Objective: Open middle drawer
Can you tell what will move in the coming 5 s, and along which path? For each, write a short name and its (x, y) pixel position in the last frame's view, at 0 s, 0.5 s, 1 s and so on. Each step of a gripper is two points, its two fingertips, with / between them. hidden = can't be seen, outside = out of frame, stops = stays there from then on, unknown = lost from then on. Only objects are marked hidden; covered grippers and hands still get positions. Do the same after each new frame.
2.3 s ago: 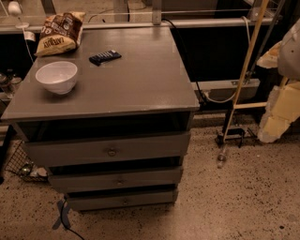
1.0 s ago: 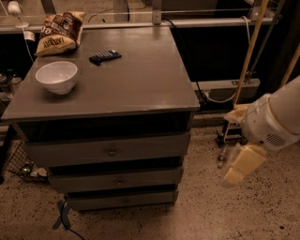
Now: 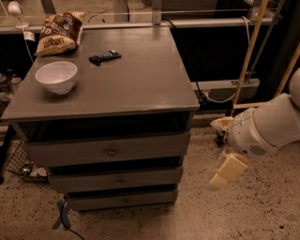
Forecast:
robot gripper: (211, 124)/(211, 188) (173, 141)/(175, 199) (155, 153)/(158, 206) (150, 159)/(153, 210) (152, 162)/(152, 210) (154, 164)/(152, 208) (154, 163)/(150, 206) (153, 162)/(149, 204) (152, 162)/(148, 201) (152, 163)/(147, 198) (150, 170)/(147, 187)

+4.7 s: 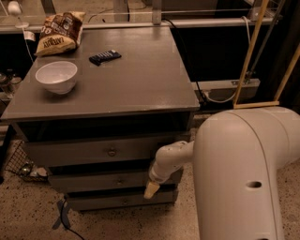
gray wooden drawer: (116, 175) (116, 177) (116, 181) (115, 183) (115, 183) (115, 183) (115, 184) (115, 185) (116, 188) (116, 190) (115, 195)
robot gripper: (152, 163)/(147, 197) (150, 169)/(147, 185) (149, 172)/(147, 186) (148, 176)/(146, 190) (148, 176)/(146, 190) (148, 176)/(146, 190) (148, 178)/(146, 192) (148, 180)/(146, 195) (149, 186)/(146, 201) (149, 189)/(146, 204) (149, 198)/(147, 213)

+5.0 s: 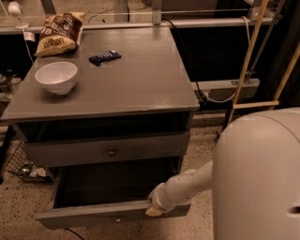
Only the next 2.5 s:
robot gripper: (149, 198)/(147, 213) (150, 203)/(148, 220) (151, 206)/(149, 223) (153, 205)/(149, 228) (157, 197)/(150, 237) (158, 191)/(149, 238)

